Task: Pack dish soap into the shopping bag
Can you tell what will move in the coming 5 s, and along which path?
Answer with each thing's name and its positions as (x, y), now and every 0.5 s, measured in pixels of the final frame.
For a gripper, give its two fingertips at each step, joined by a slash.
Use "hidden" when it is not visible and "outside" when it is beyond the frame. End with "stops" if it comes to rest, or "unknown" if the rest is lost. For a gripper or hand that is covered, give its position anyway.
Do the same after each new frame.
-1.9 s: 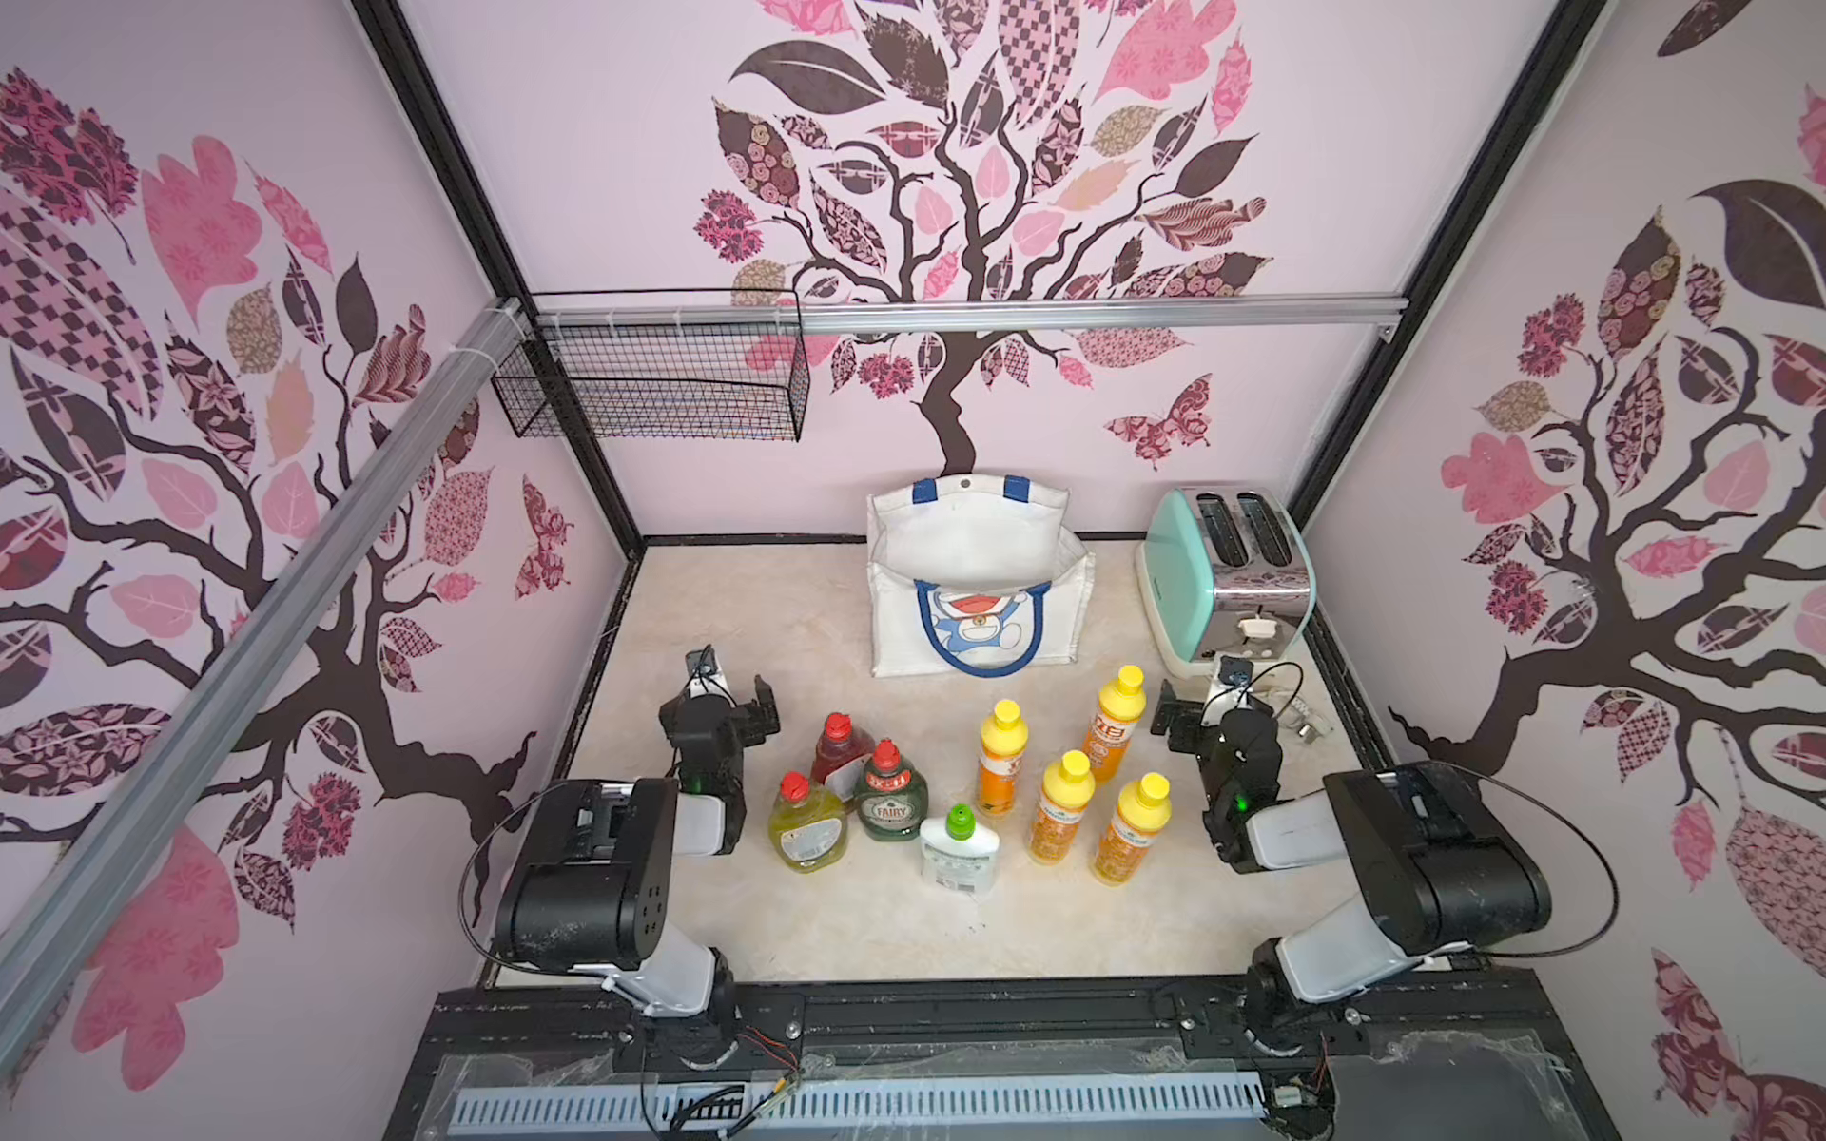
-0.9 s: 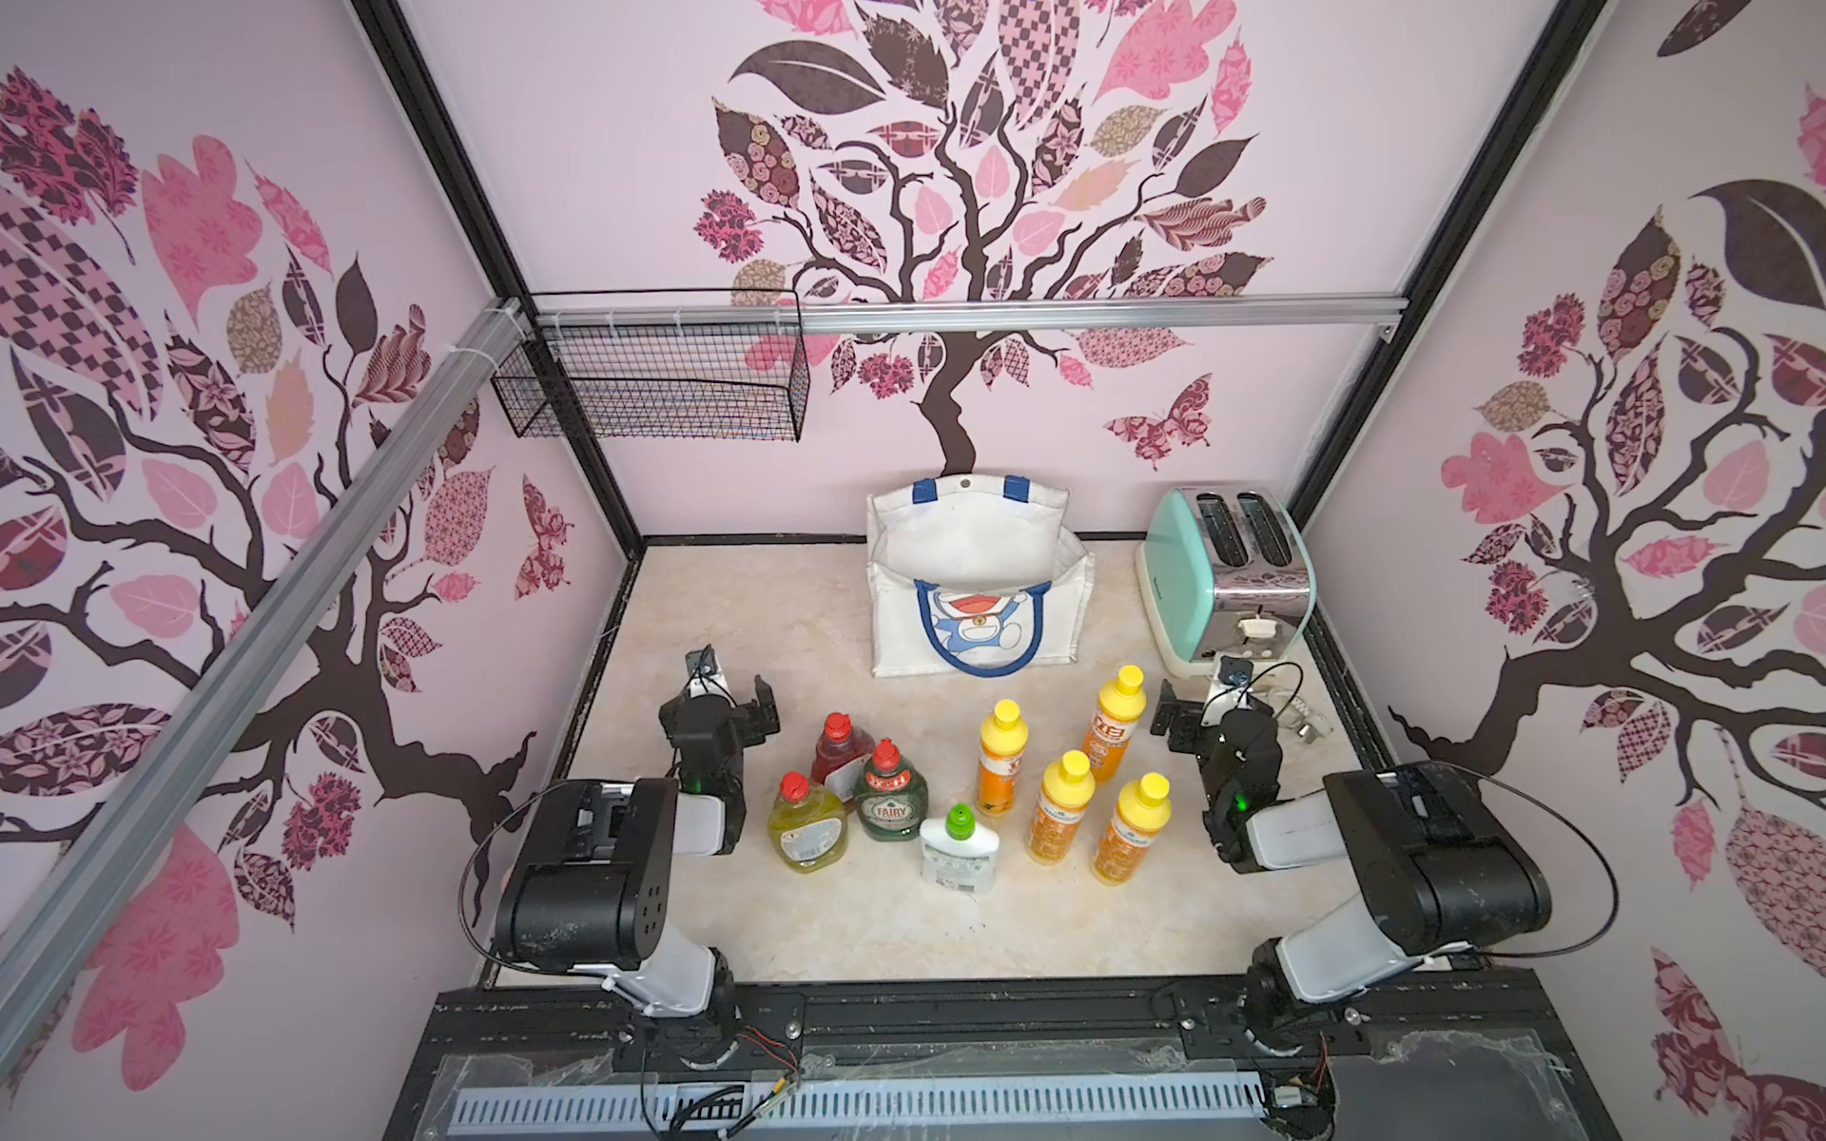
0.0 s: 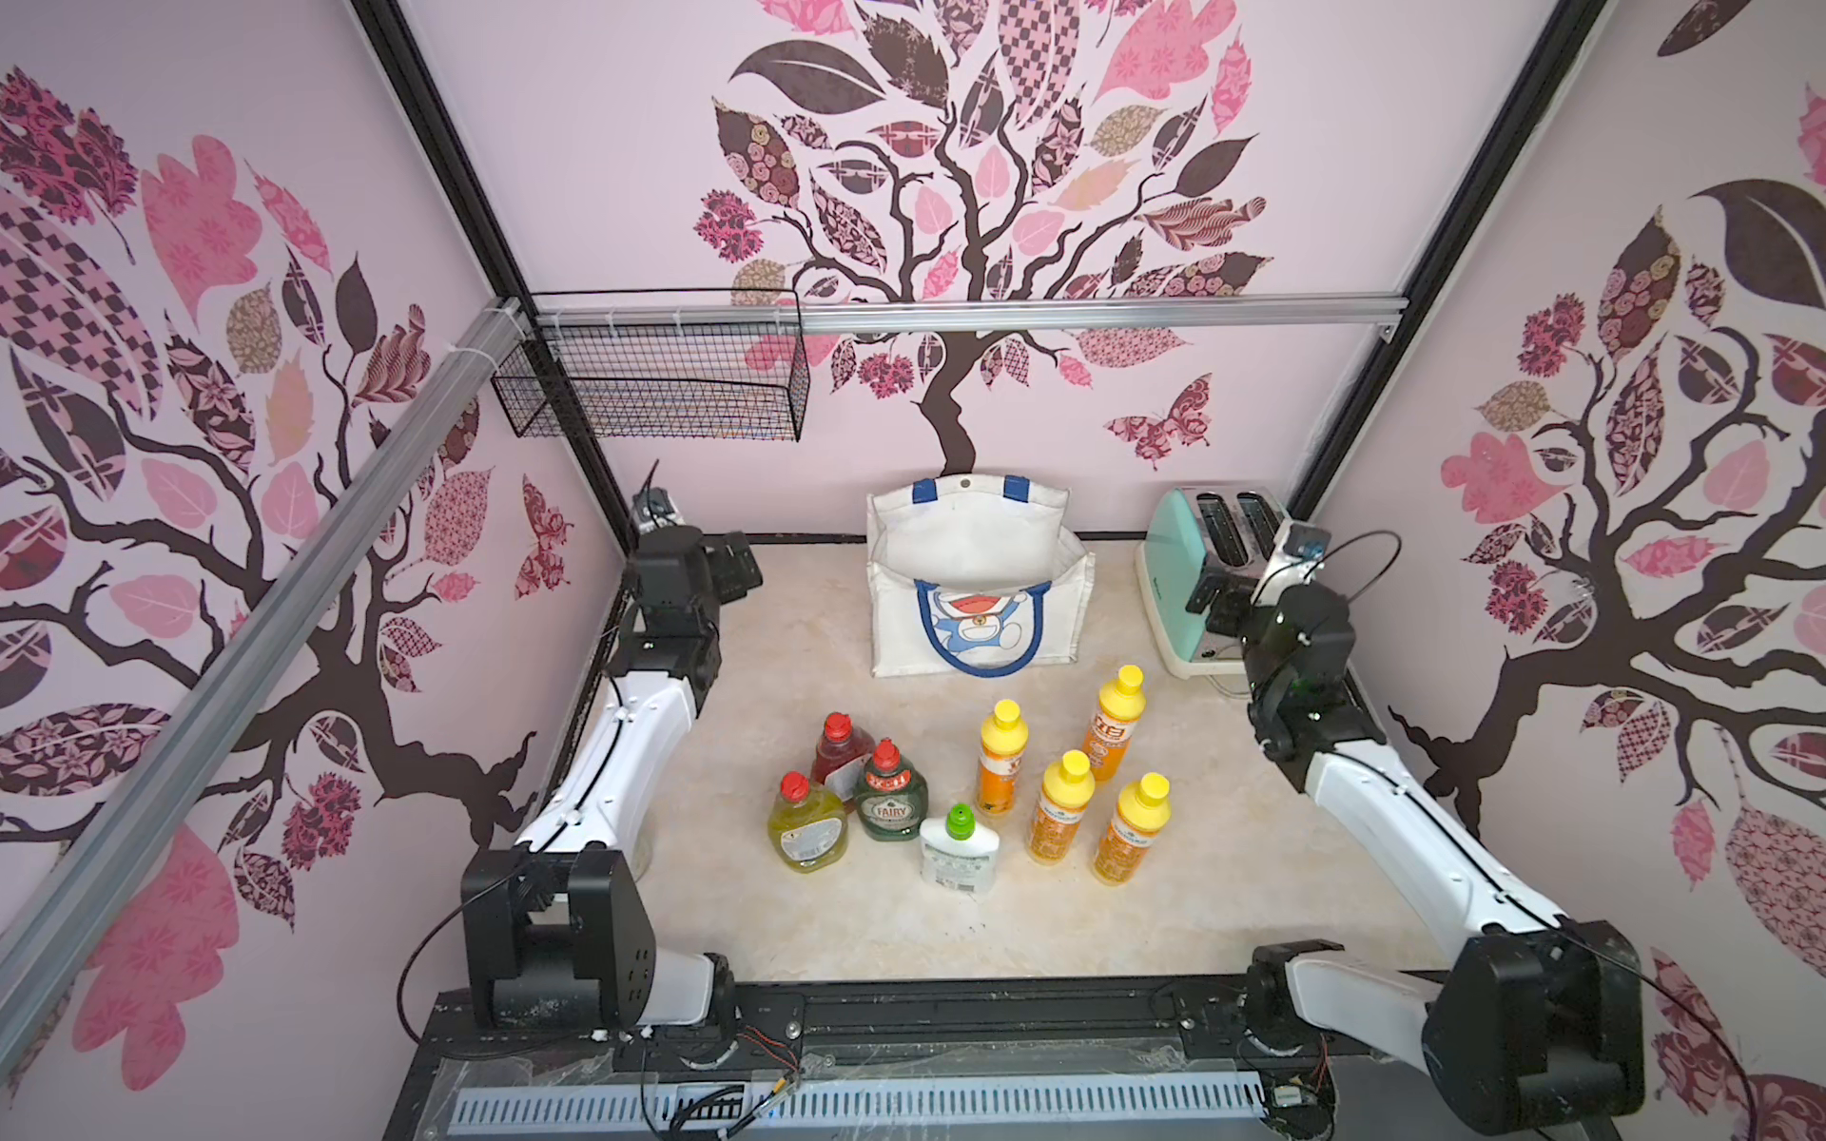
white shopping bag with blue handles: (979, 579) (979, 579) (979, 579) (979, 581) (977, 595) (974, 610) stops
robot's left gripper: (660, 562)/(734, 537) (739, 541)/(806, 518) (750, 561)/(817, 542) (776, 558)/(840, 541) (777, 557)/(840, 540) (785, 558)/(849, 544) (831, 558)/(892, 552) stops
robot's right gripper: (1208, 558)/(1286, 572) (1102, 481)/(1171, 477) (1053, 542)/(1109, 532) (1061, 556)/(1081, 553) (1074, 560)/(1076, 560) (1065, 589)/(1073, 588) (1064, 565)/(1099, 562) (1113, 623)/(1156, 615) (1110, 674)/(1152, 662) (1099, 680)/(1144, 666) (1096, 679)/(1135, 668)

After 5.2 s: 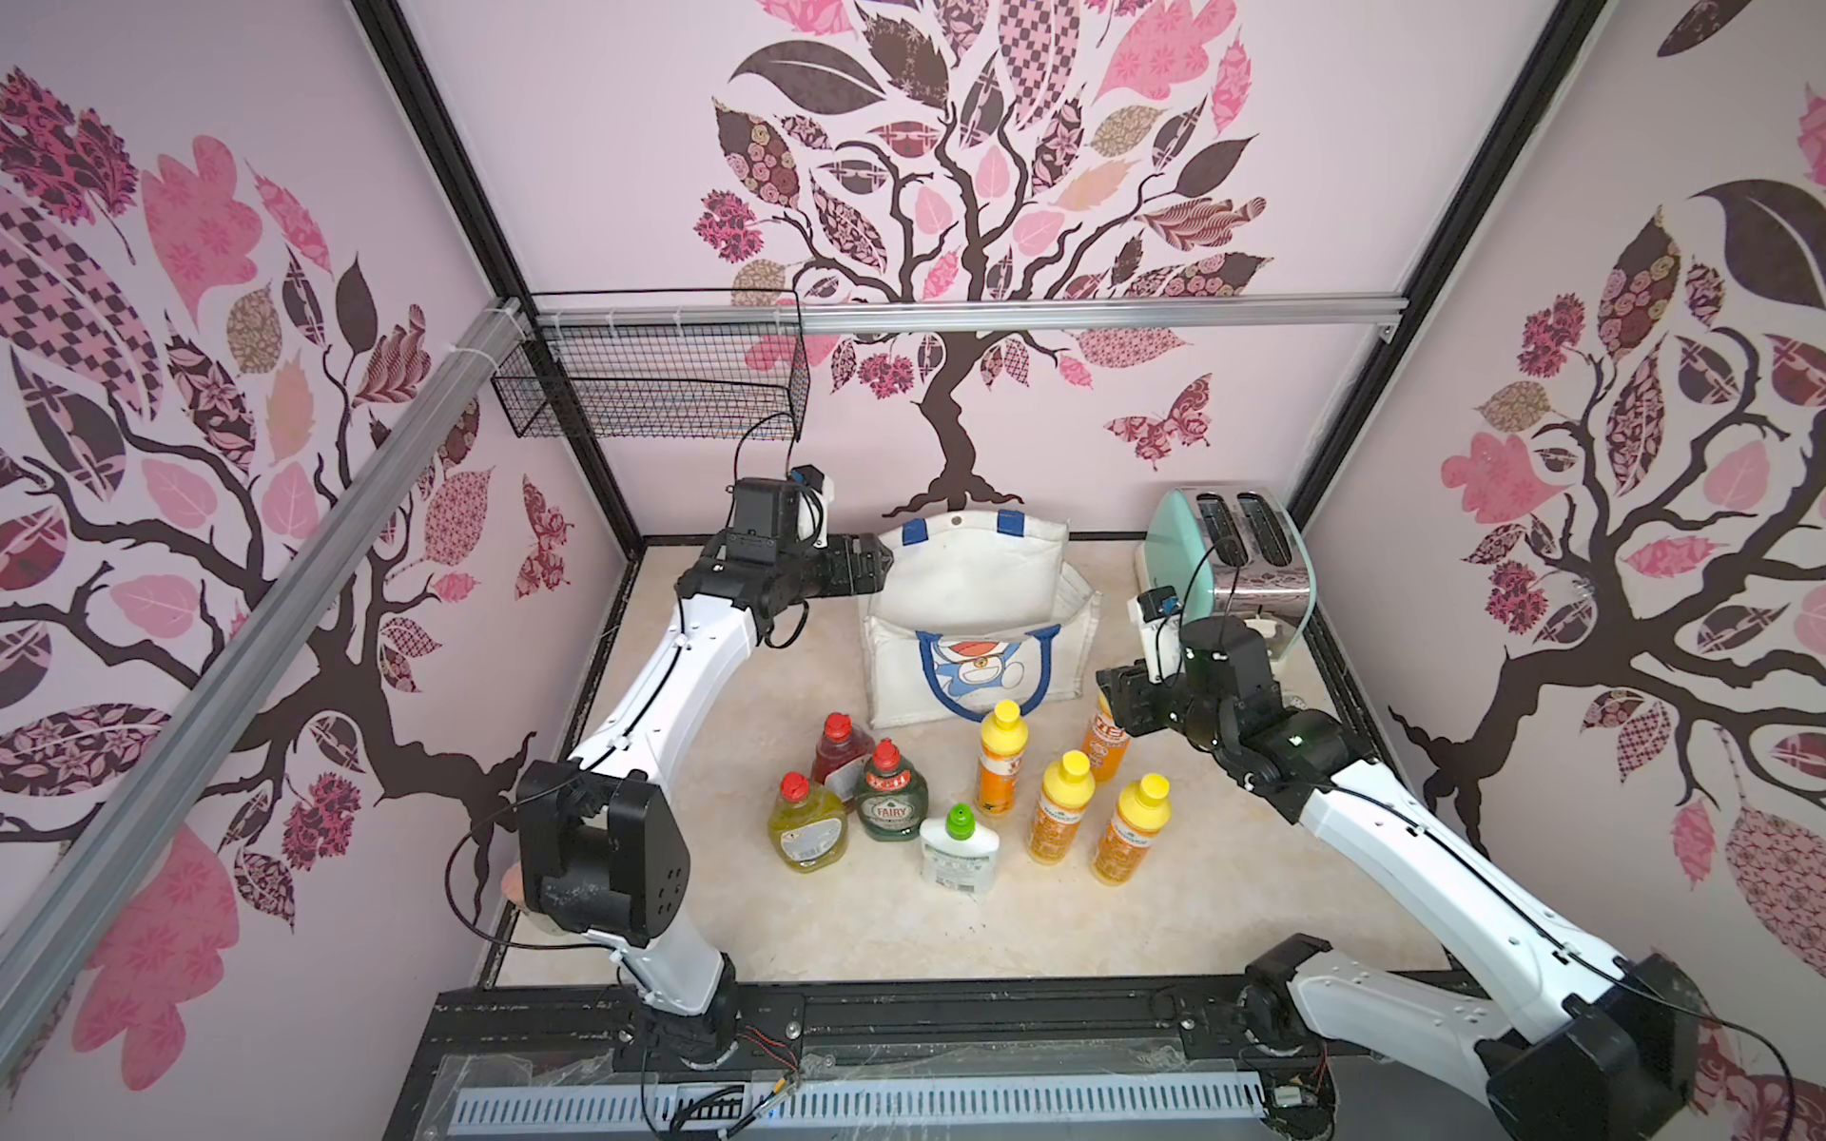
orange dish soap bottle with red lettering: (1113, 725) (1113, 725) (1113, 724) (1117, 720) (1122, 705) (1125, 651) (1127, 590) (1101, 561) (1075, 532) (1045, 519) (1030, 531)
robot's left gripper: (827, 563)/(890, 557) (829, 564)/(892, 558) (832, 564)/(894, 558) (832, 564)/(895, 559) (835, 566)/(897, 562) (836, 572)/(898, 568) (837, 572)/(899, 570) (838, 573)/(900, 571) (846, 572)/(898, 571) (859, 580)/(887, 580) (872, 585)/(889, 584)
robot's right gripper: (1097, 677)/(1134, 667) (1096, 679)/(1127, 671) (1108, 664)/(1124, 661) (1107, 654)/(1123, 651) (1106, 639)/(1123, 636) (1111, 569)/(1129, 565) (1112, 500)/(1132, 495) (1109, 440)/(1129, 436) (1073, 415)/(1092, 411) (1028, 408)/(1046, 404) (1012, 429)/(1028, 424)

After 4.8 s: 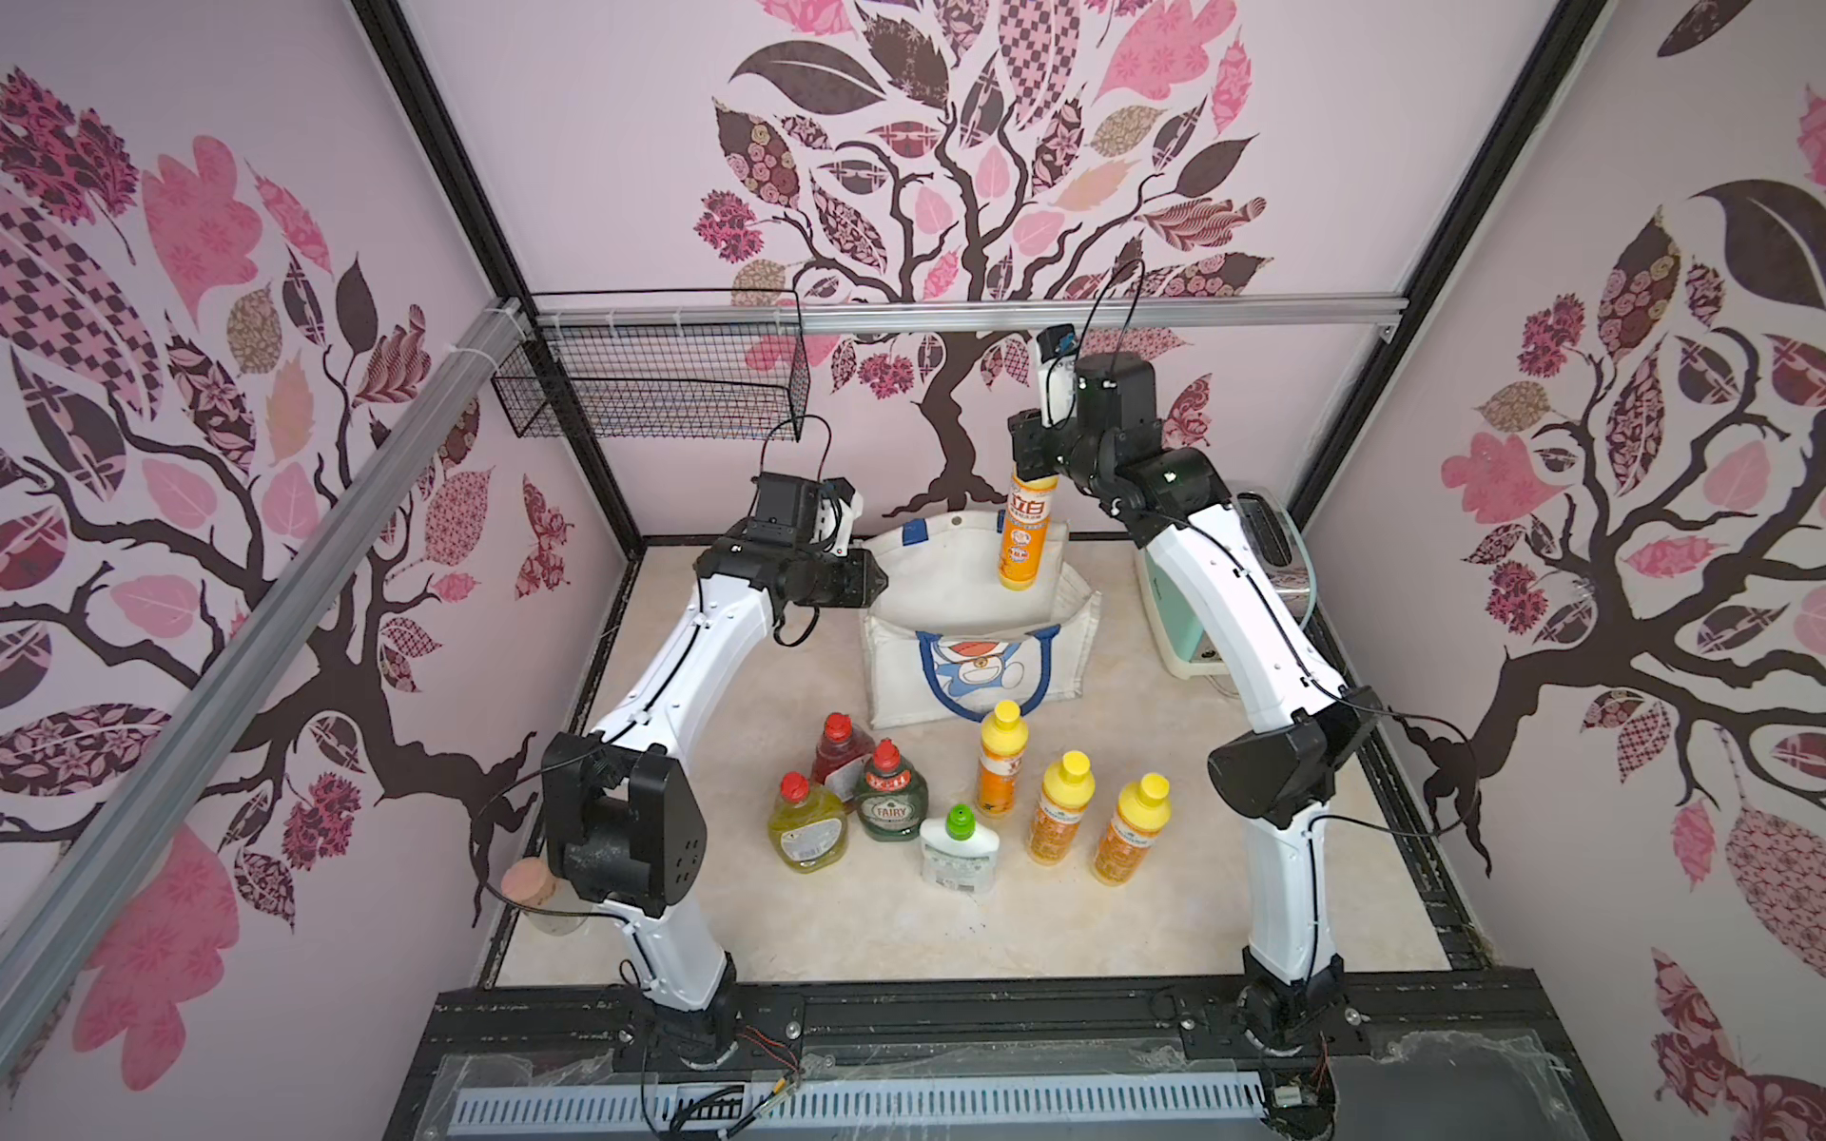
orange dish soap bottle with red lettering: (1027, 522) (1033, 542) (1035, 564) (1033, 577) stops
robot's right gripper: (1013, 420)/(1030, 416) (1012, 445)/(1028, 441) (1017, 482)/(1033, 479) (1024, 498)/(1039, 496) (1026, 499)/(1041, 497) (1027, 504)/(1042, 502) (1019, 498)/(1049, 495) (1017, 500)/(1054, 494) (1036, 541)/(1087, 526) (1056, 691)/(1113, 662) (1126, 752)/(1190, 733)

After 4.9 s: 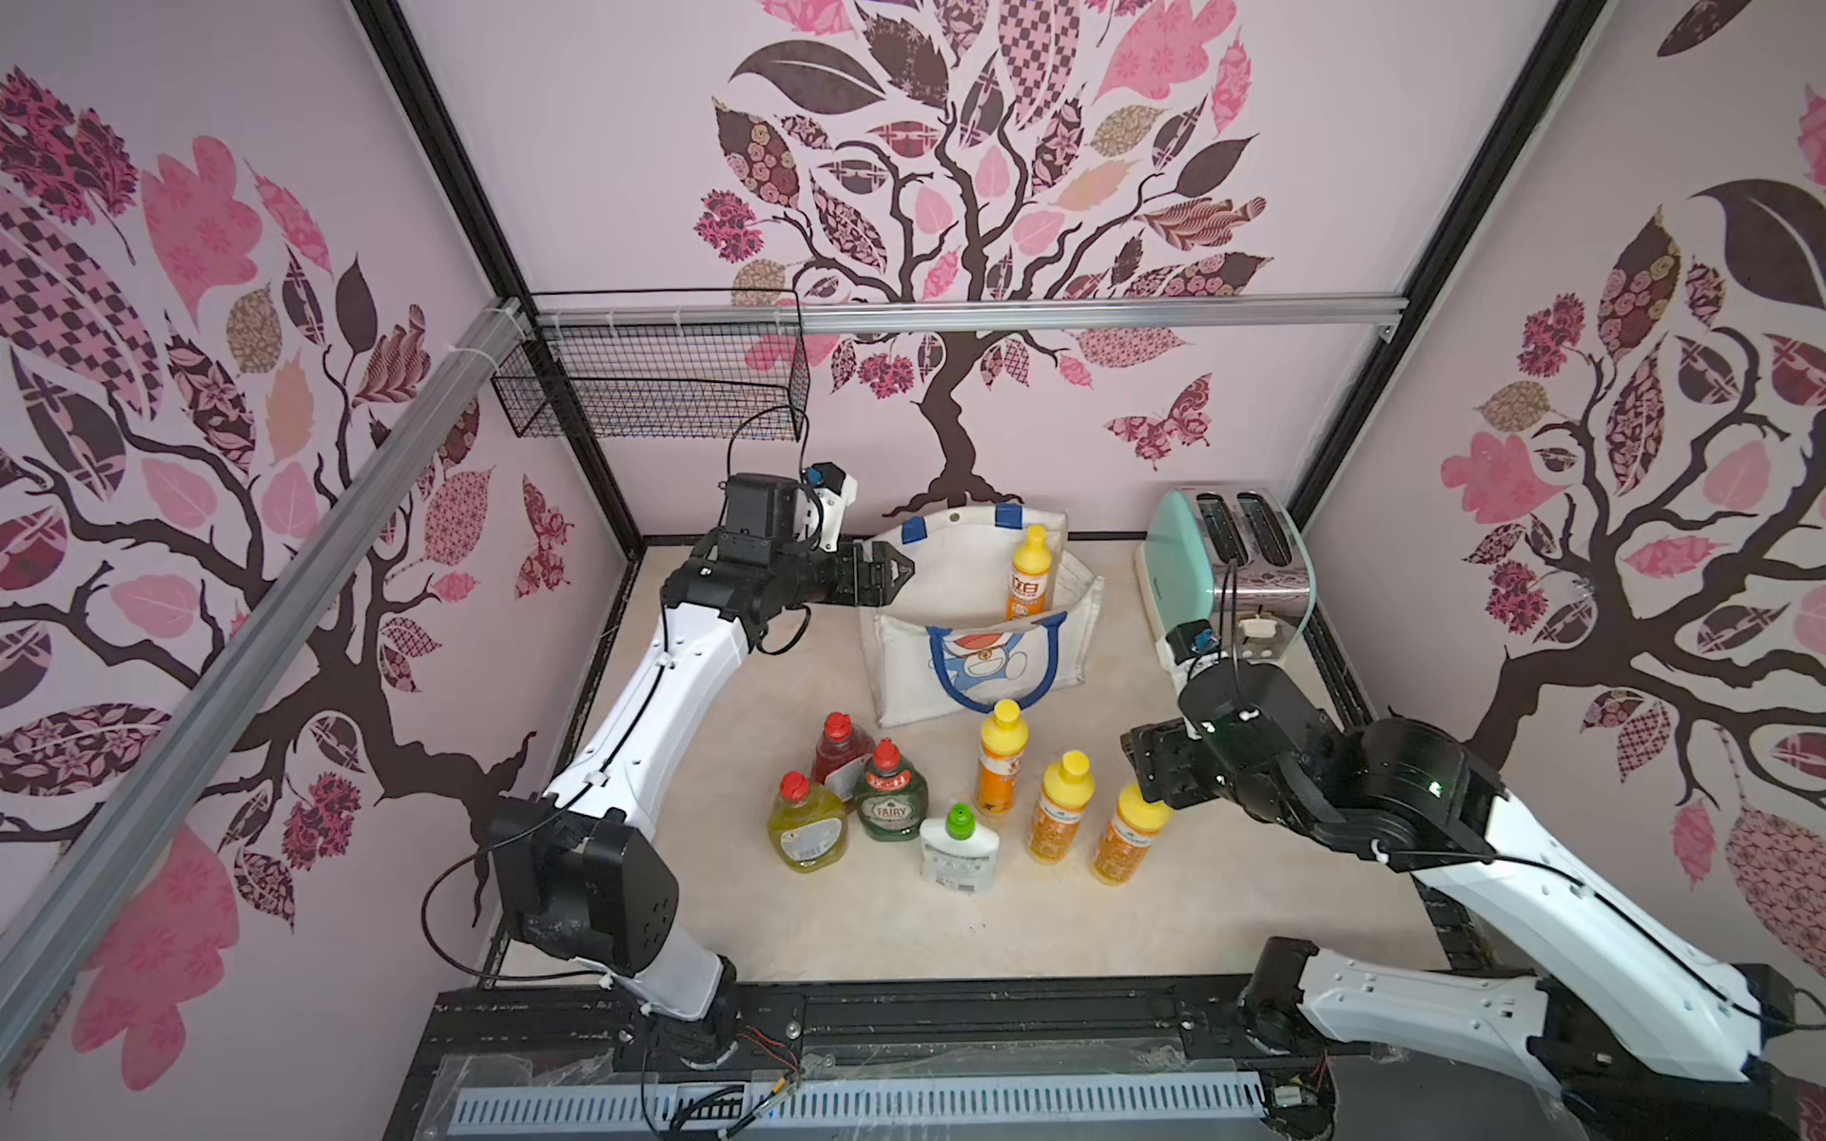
orange dish soap bottle with yellow cap: (1130, 827) (1130, 827) (1130, 827) (1130, 827) (1130, 827) (1125, 810) (1124, 746) (1116, 663) (1098, 597) (1080, 572) (1049, 545)
robot's right gripper: (1122, 742)/(1186, 723) (1122, 793)/(1185, 773) (1123, 791)/(1174, 776) (1127, 798)/(1164, 787) (1134, 791)/(1160, 784) (1127, 770)/(1151, 764) (1119, 712)/(1143, 704) (1107, 622)/(1133, 613) (1088, 547)/(1115, 537) (1070, 513)/(1096, 502) (1038, 479)/(1064, 470)

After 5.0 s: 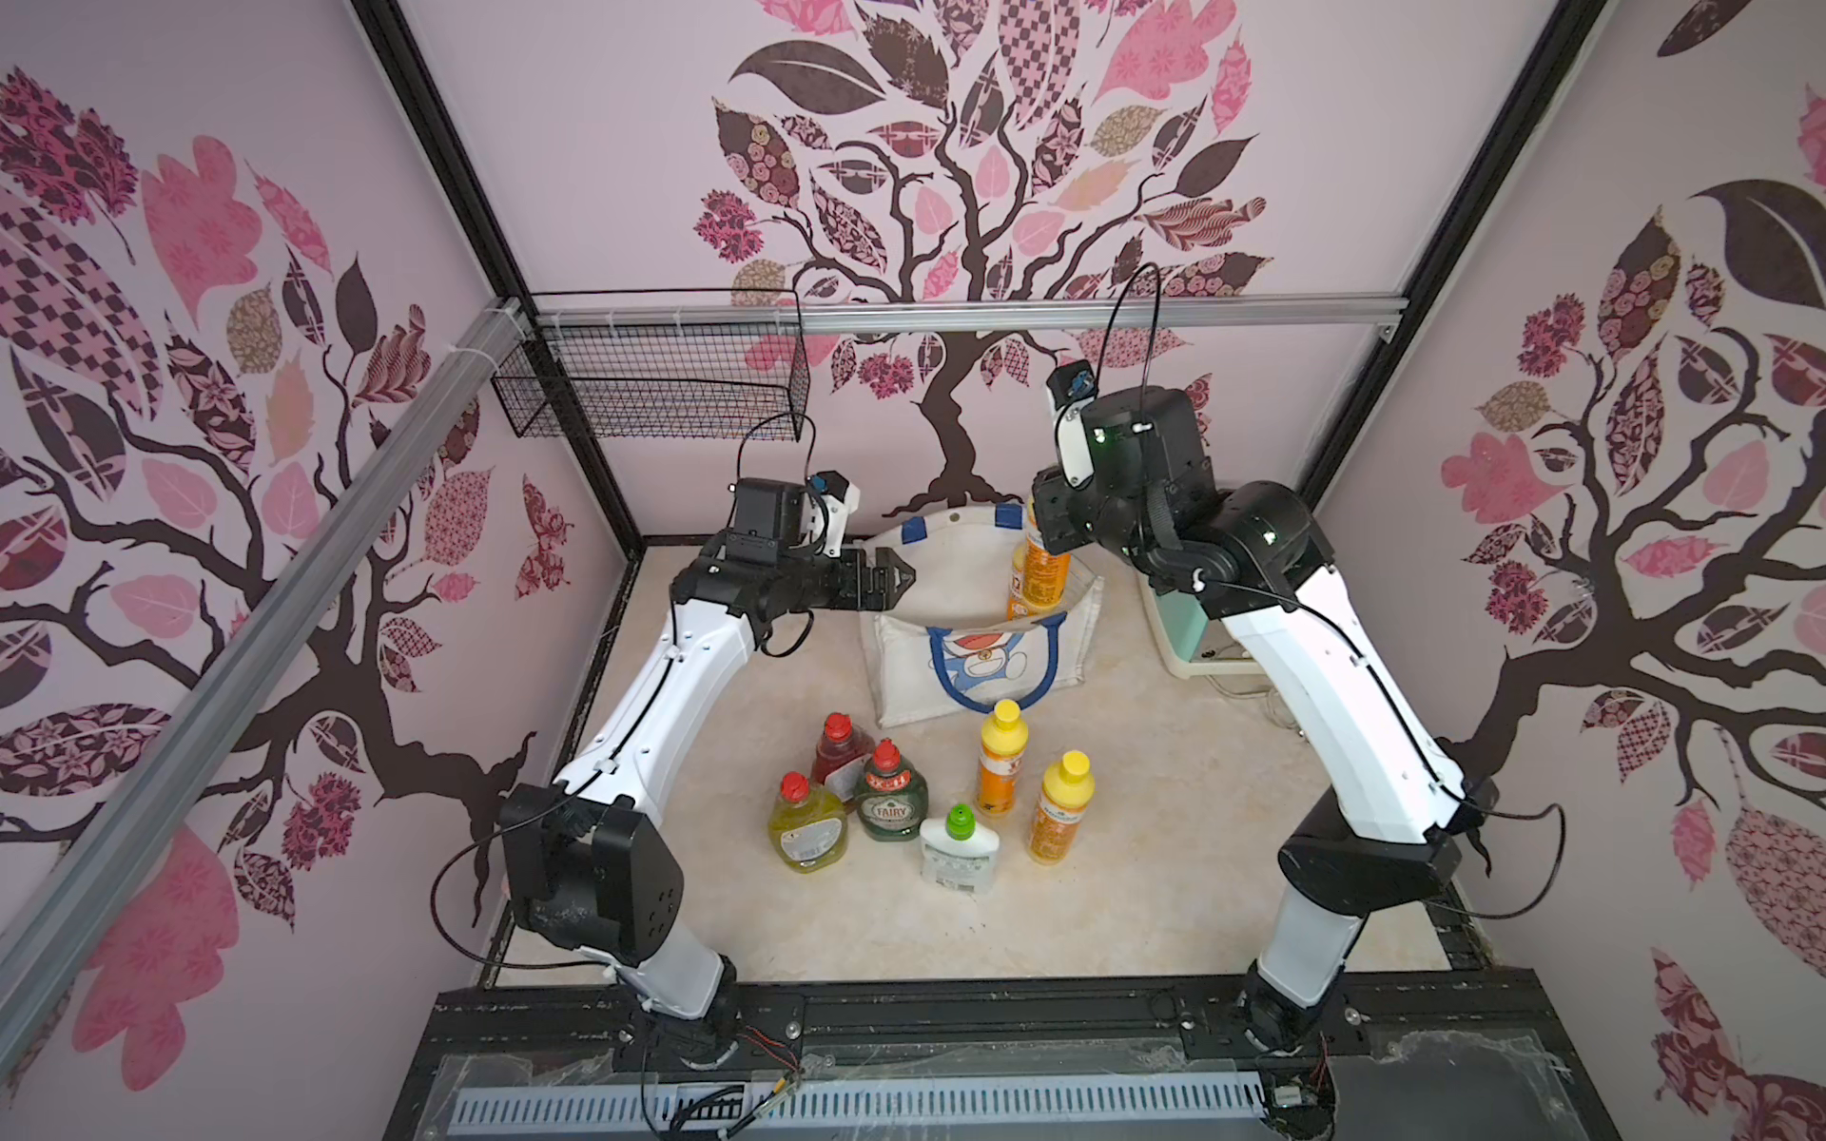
orange dish soap bottle with yellow cap: (1050, 545) (1036, 545) (1042, 555) (1049, 566) (1054, 576) (1058, 587) (1055, 599) stops
robot's right gripper: (1040, 482)/(1066, 472) (1022, 478)/(1046, 469) (1027, 477)/(1050, 470) (1033, 508)/(1055, 501) (1054, 530)/(1076, 525) (1052, 554)/(1073, 549) (1054, 561)/(1075, 557) (1052, 572)/(1073, 569) (1049, 568)/(1070, 564) stops

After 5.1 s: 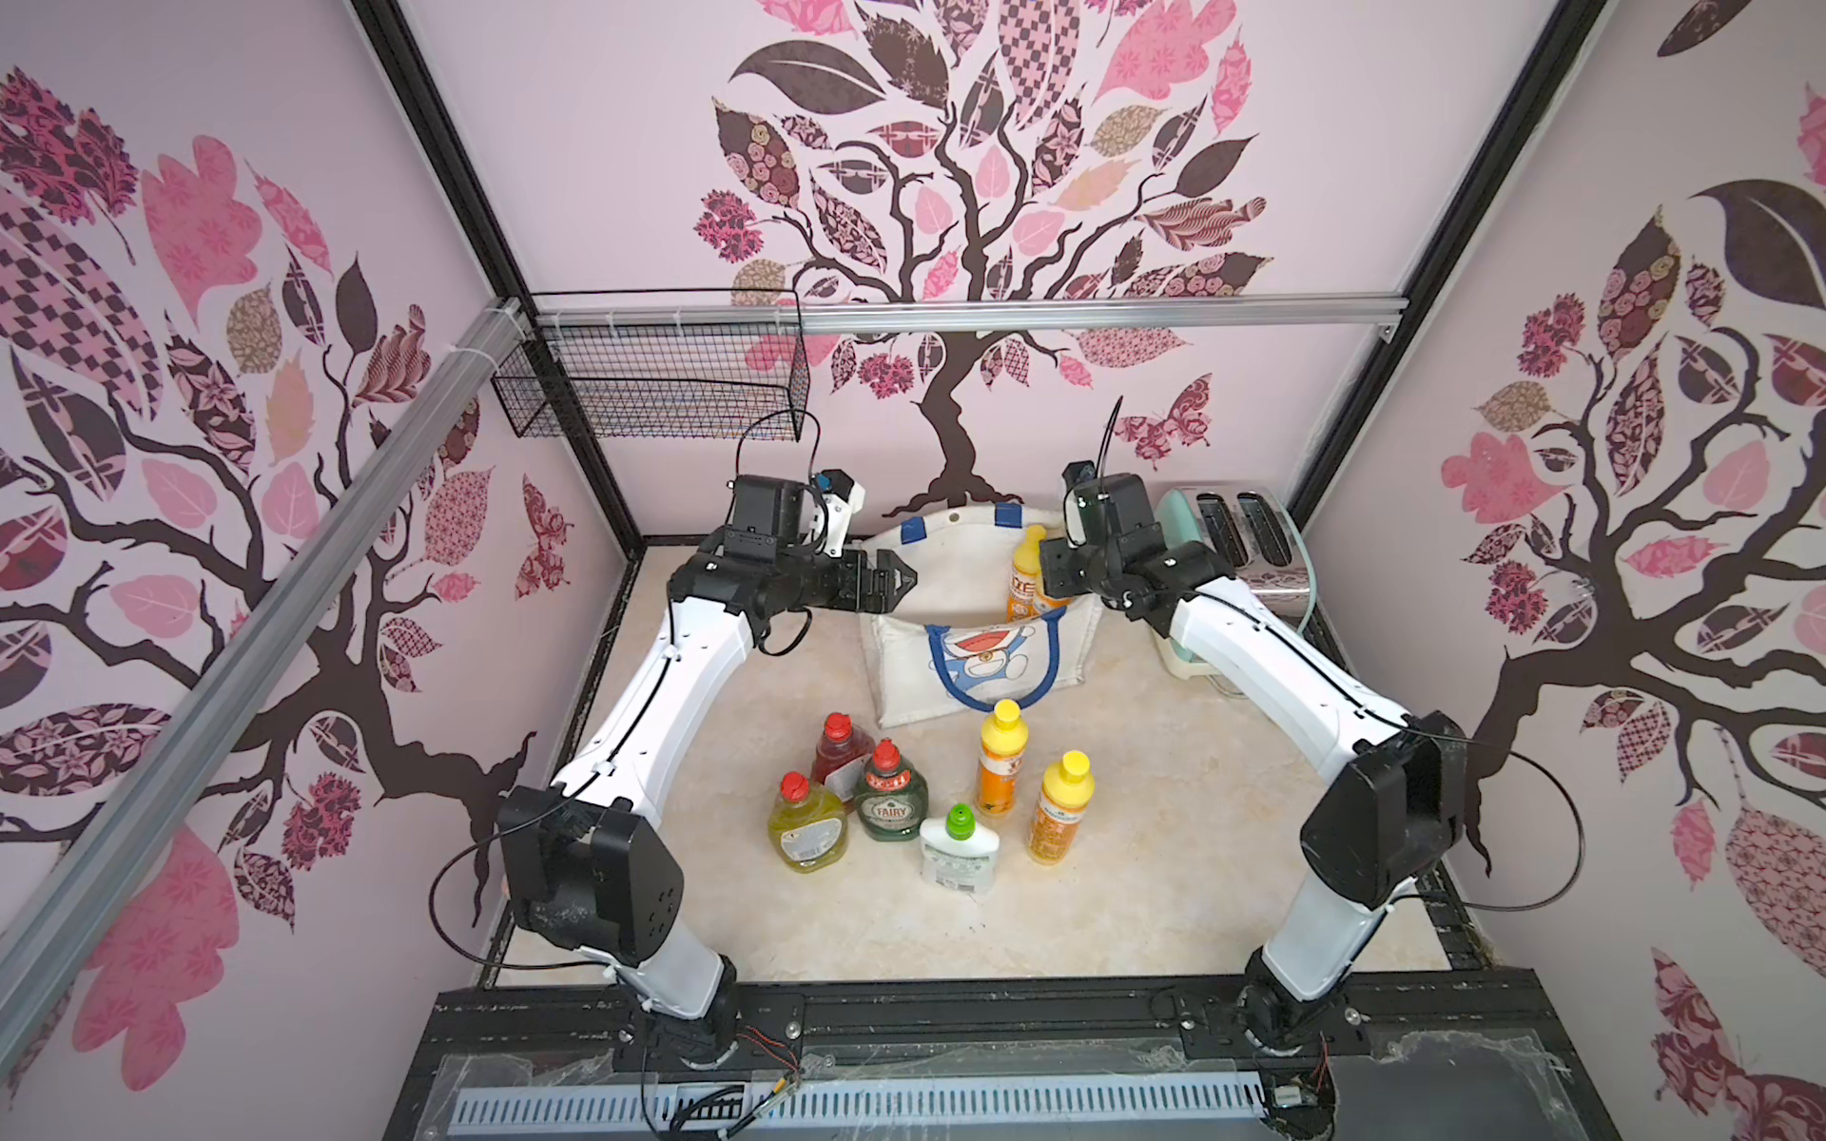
robot's right gripper: (1043, 558)/(1081, 551) (1043, 550)/(1085, 542) (1049, 626)/(1094, 607) (1065, 736)/(1101, 705) (1060, 778)/(1090, 743) (1056, 785)/(1086, 750) (1052, 784)/(1079, 753) (1050, 786)/(1074, 759) (1051, 778)/(1068, 758) (1045, 775)/(1062, 755) (1048, 753)/(1063, 739)

